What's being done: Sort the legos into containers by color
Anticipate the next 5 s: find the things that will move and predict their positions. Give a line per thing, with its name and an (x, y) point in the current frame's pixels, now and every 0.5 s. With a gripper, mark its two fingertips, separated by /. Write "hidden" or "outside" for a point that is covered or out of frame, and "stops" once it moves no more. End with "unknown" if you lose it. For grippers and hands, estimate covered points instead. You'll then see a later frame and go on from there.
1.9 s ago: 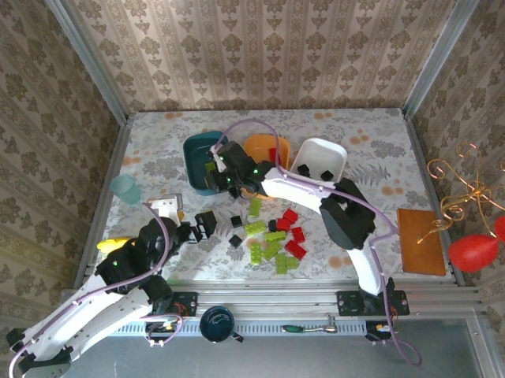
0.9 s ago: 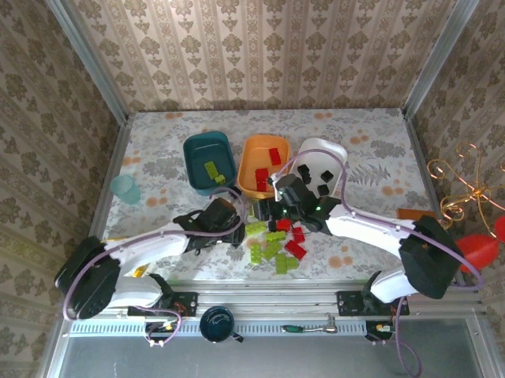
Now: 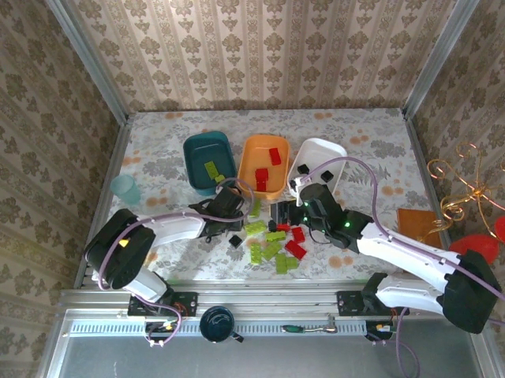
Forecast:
red lego: (297, 235) (297, 235) (297, 235) (297, 235) (297, 235) hidden hidden hidden hidden (249, 181) (251, 186)
robot's left gripper: (231, 218)/(239, 219) (277, 179)/(284, 180) (310, 167)/(317, 169) (300, 170)/(318, 173) (259, 184)/(284, 189) (228, 206)/(253, 210) (220, 210)/(246, 213) (213, 214)/(239, 217) (209, 221)/(234, 222) (207, 227)/(232, 228) (217, 239)/(239, 242)
robot's right gripper: (273, 206)/(290, 202) (298, 210)/(317, 209) (307, 216)/(326, 216) (307, 219)/(326, 218) (293, 239)/(311, 235) (290, 234)/(305, 231) (299, 230)/(311, 229) (296, 213)/(304, 213) (258, 167)/(265, 167) (250, 159)/(269, 157) (269, 194)/(288, 191)

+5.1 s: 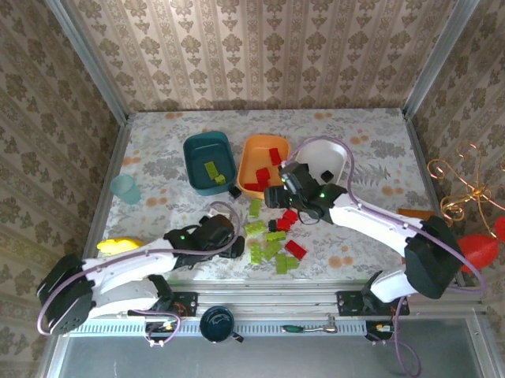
robot's left gripper: (218, 239)/(239, 242) (225, 238)/(242, 243) (233, 236)/(241, 239) (283, 190)/(291, 193) (311, 168)/(322, 171) (296, 164)/(314, 166) (251, 196)/(274, 200) (232, 206)/(256, 210) (227, 208)/(252, 211) (225, 215)/(249, 218) (225, 222)/(249, 227)
robot's right gripper: (269, 194)/(289, 192) (281, 199)/(301, 197) (286, 198)/(306, 197) (306, 206)/(327, 207) (312, 210)/(333, 212) (302, 224)/(320, 223) (291, 246)/(309, 240) (287, 249)/(304, 242) (299, 243)/(306, 241) (271, 187)/(278, 185) (250, 161)/(263, 159)

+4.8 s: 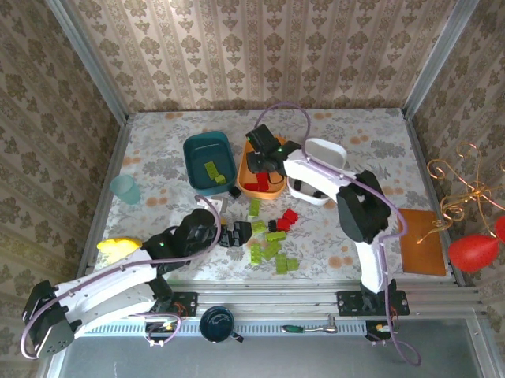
long green lego: (256, 253) (256, 253) (251, 253) (246, 254) (242, 254) hidden hidden hidden hidden hidden hidden
red lego: (283, 224) (283, 224) (283, 224) (283, 224) (283, 224) (283, 224) (283, 224) (283, 224) (290, 227) (294, 228) (294, 228)
long green lego: (255, 228) (255, 228) (255, 228) (255, 228) (255, 228) (255, 228) (255, 228) (256, 227) (264, 224) (270, 222) (271, 222)
black lego: (272, 225) (272, 225) (272, 225) (272, 225) (272, 225) (272, 225) (272, 225) (272, 225) (279, 225) (284, 225) (284, 225)
robot's left gripper: (225, 221)/(249, 224) (225, 228)/(249, 232) (239, 243)/(260, 252) (240, 248)/(255, 254) (220, 247)/(240, 252) (233, 248)/(244, 252) (230, 244)/(247, 251) (222, 231)/(245, 237) (231, 227)/(252, 234) (245, 227)/(251, 229) (231, 214)/(235, 215)
robot's right gripper: (254, 163)/(260, 162) (251, 162)/(269, 159) (270, 190)/(289, 187) (283, 195)/(303, 193) (285, 198)/(305, 196) (288, 199)/(308, 197) (288, 199)/(309, 197) (290, 201)/(310, 199) (294, 200)/(314, 198) (296, 200)/(317, 198) (298, 201)/(319, 200)

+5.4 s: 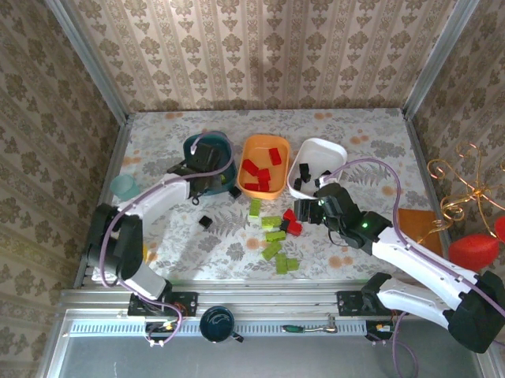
small green lego: (293, 265) (293, 265) (293, 265) hidden hidden hidden hidden hidden (205, 185) stops
robot's left gripper: (206, 180)/(211, 179) (205, 169)/(232, 167) (210, 205)/(236, 206) (205, 216)/(231, 215) (205, 216)/(230, 216) (205, 217)/(231, 216) (201, 219)/(227, 218) (198, 225)/(223, 223) (191, 224)/(218, 221) (195, 221)/(215, 217) (201, 219)/(212, 217)
robot's right gripper: (299, 204)/(320, 203) (295, 219)/(314, 217) (273, 244)/(291, 236) (285, 258)/(302, 251) (294, 261)/(305, 258) (296, 255)/(303, 253) (240, 186)/(247, 184) (210, 166)/(224, 163) (227, 175)/(244, 170) (254, 198)/(270, 194) (270, 201)/(288, 196)

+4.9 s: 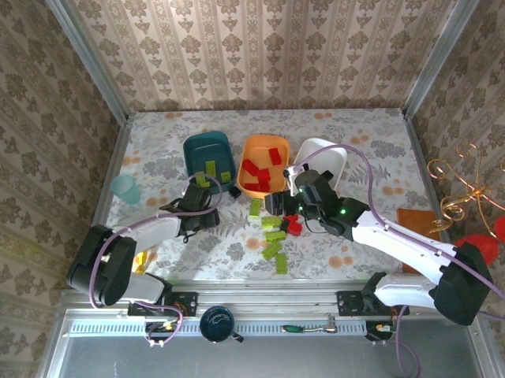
long green lego: (281, 264) (281, 264) (281, 264) (281, 264) (281, 264) (281, 264) hidden hidden (217, 172) stops
robot's left gripper: (200, 220)/(214, 217) (214, 223)/(224, 223) (290, 179)/(299, 181) (301, 167)/(319, 170) (264, 176)/(288, 181) (221, 204)/(247, 207) (216, 208)/(242, 210) (209, 210)/(236, 212) (203, 216)/(229, 217) (198, 218)/(225, 219) (230, 228)/(250, 235)
robot's right gripper: (267, 199)/(284, 194) (285, 202)/(304, 199) (310, 207)/(329, 206) (308, 217)/(328, 216) (291, 230)/(309, 230) (273, 261)/(292, 254) (278, 260)/(287, 256) (288, 231)/(295, 229) (217, 171)/(223, 169) (209, 161)/(225, 161) (247, 181)/(264, 180)

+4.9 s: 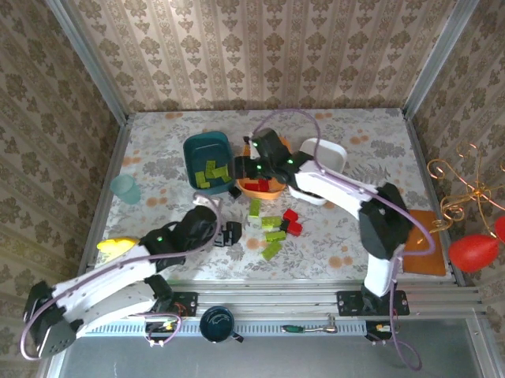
long green lego: (271, 250) (271, 250) hidden hidden hidden (213, 165) (218, 165) stops
robot's left gripper: (213, 222)/(237, 226) (251, 239)/(267, 249) (266, 246)/(275, 254) (259, 240)/(266, 245) (202, 174)/(210, 173) (202, 160)/(217, 156) (214, 160)/(240, 158) (224, 199)/(250, 202) (219, 205)/(245, 207) stops
robot's right gripper: (231, 169)/(247, 169) (273, 200)/(290, 199) (293, 200)/(311, 200) (296, 203)/(314, 203) (297, 205)/(314, 206) (299, 213)/(316, 215) (297, 226)/(315, 228) (289, 227)/(308, 228) (303, 225)/(321, 228) (299, 228)/(316, 230) (286, 204)/(297, 203)

